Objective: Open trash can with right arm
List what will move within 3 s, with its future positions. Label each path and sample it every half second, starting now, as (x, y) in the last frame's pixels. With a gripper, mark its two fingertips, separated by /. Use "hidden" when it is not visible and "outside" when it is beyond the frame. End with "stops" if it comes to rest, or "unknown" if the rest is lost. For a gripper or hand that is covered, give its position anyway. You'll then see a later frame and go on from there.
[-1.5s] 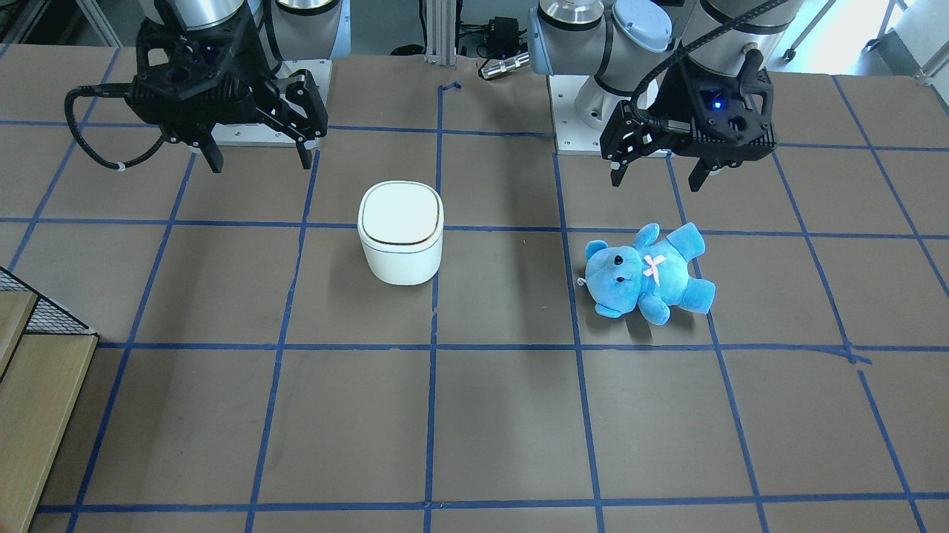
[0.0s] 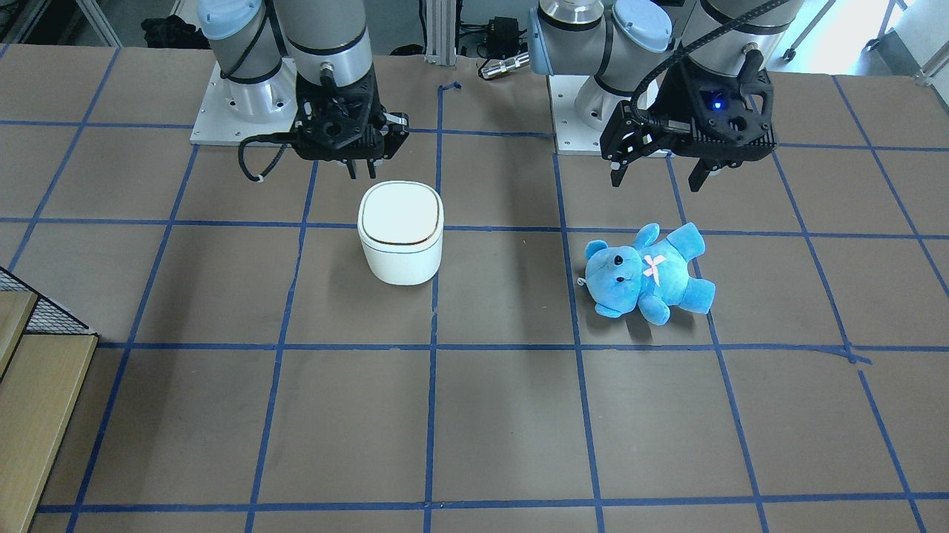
white trash can lid: (400, 212) (400, 212) (400, 213) (406, 209) (416, 197) stops
robot's right gripper: (369, 175)/(351, 175) (388, 204)/(388, 204) (389, 214)/(389, 214) (392, 205)/(386, 206) (380, 181)/(319, 185) (285, 177)/(205, 185) (269, 172)/(188, 180)

